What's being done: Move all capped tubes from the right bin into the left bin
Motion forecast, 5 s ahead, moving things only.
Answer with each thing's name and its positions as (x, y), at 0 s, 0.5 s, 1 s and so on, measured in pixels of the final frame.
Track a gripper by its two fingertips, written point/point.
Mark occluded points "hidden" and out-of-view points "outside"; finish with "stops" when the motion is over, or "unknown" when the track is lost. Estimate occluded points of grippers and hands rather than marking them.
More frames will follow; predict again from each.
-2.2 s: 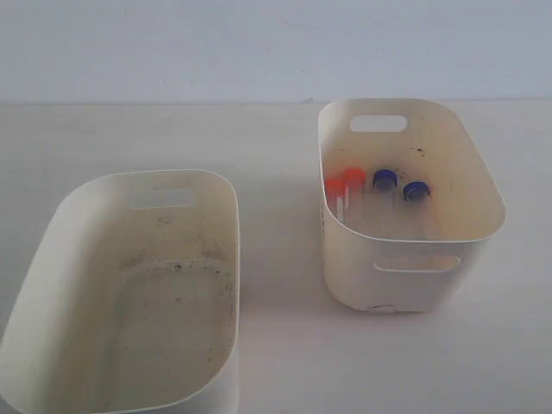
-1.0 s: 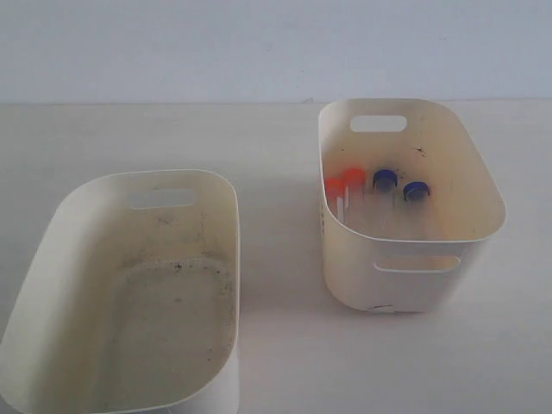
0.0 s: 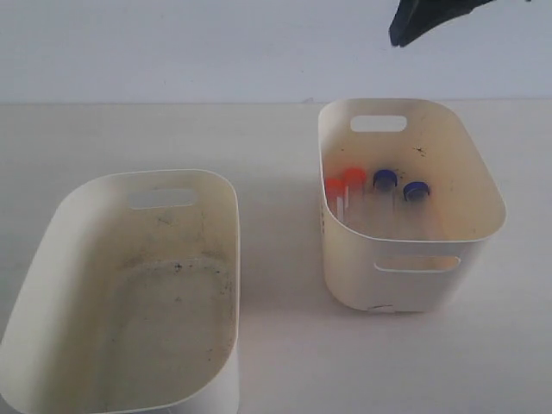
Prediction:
robot's right gripper: (392, 31)/(393, 31) (358, 106)/(396, 110) (362, 132)/(400, 135) (363, 152)/(400, 154) (376, 176)/(413, 176) (364, 190)/(400, 190) (376, 188)/(411, 186) (370, 197)/(405, 195) (370, 208)/(404, 207) (371, 212)/(414, 209) (373, 212)/(403, 211)

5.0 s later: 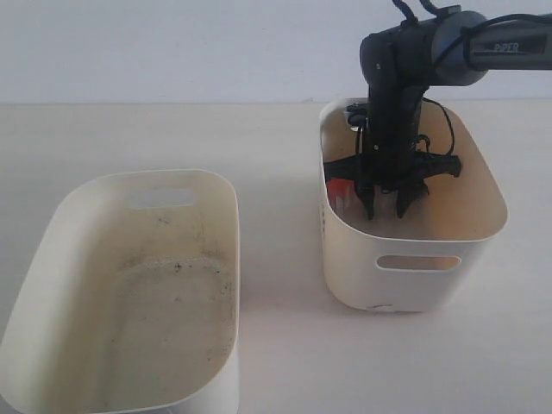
clear tube with blue cap: (384, 203) (384, 203) (386, 204) (392, 201) (416, 135) (341, 101) (153, 176) (130, 294) (128, 324) stops
robot's right gripper: (373, 212)/(403, 211) (374, 213)/(403, 211) (378, 215)/(403, 214) (382, 212)/(407, 210) (397, 138)/(426, 136) (312, 99)/(346, 92) (107, 172)/(156, 160) (72, 246)/(155, 218) (200, 112)/(242, 102) (384, 74)/(385, 74) (356, 150)/(386, 145)

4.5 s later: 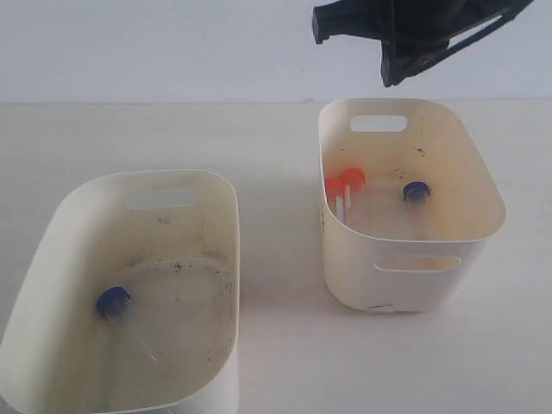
robot's right gripper: (384, 74)/(385, 74) (356, 150)/(386, 145) (352, 154)/(383, 151) (367, 166)/(397, 164) (364, 179)/(393, 178) (365, 210)/(392, 209) (351, 214)/(393, 213) (353, 189)/(396, 189) (344, 190)/(386, 192) (341, 199)/(383, 198) (340, 215)/(381, 213)

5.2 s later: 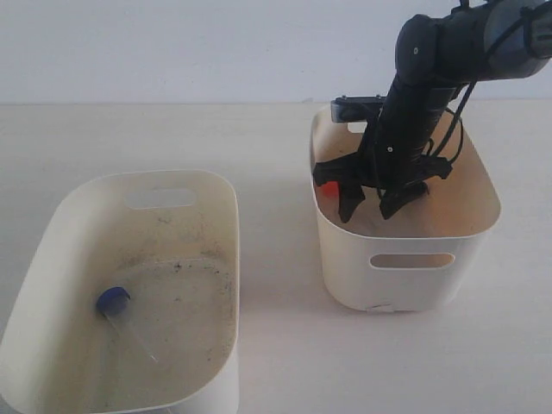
clear tube with blue cap: (129, 327) (129, 327) (129, 327) (129, 327) (129, 327) (129, 327) (129, 327) (136, 317) (140, 310) stops
clear tube with orange cap: (354, 198) (364, 205) (373, 197) (346, 148) (270, 116) (139, 214) (121, 319) (112, 356) (104, 369) stops
robot's right gripper: (341, 216)/(382, 212) (352, 227)/(384, 223) (363, 218)/(387, 214) (385, 150)/(413, 146) (279, 112)/(313, 114) (83, 219)/(135, 208) (63, 317)/(119, 295) (292, 128)/(297, 126) (386, 150)/(387, 150) (384, 188)/(385, 188) (384, 179)/(384, 179)

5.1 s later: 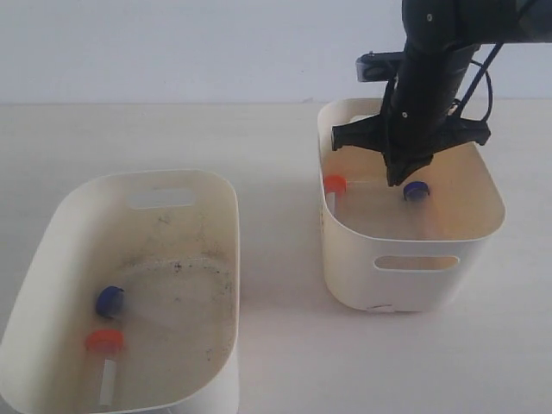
robot's right gripper: (391, 178)/(392, 178) (383, 167)/(383, 167) (381, 176)/(382, 176) (363, 189)/(408, 187) (363, 191)/(429, 185) (369, 195)/(436, 189) (374, 204)/(441, 196) (376, 225)/(442, 217) (363, 229)/(428, 219) (353, 221)/(417, 214) (371, 209)/(437, 200)

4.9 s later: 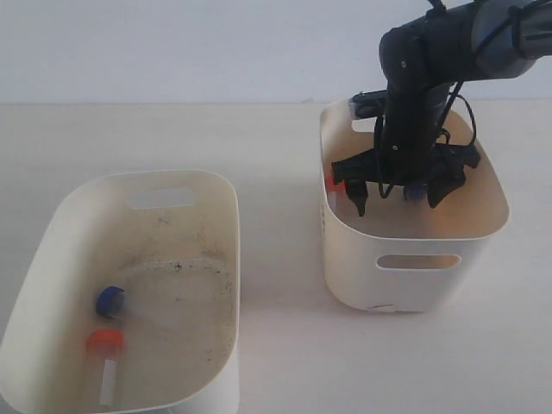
clear tube with blue cap: (415, 210) (413, 211) (402, 213) (392, 215) (387, 212) (392, 181) (397, 121) (178, 219) (114, 406) (123, 411) (123, 411)
robot's right gripper: (368, 209)/(434, 201) (377, 230)/(442, 218) (348, 234)/(412, 229) (348, 219)/(411, 212) (373, 239)/(397, 235) (384, 189)/(411, 184) (372, 122)/(402, 121) (125, 210)/(168, 198) (120, 253)/(178, 228) (354, 81)/(355, 81) (388, 155)/(389, 155)

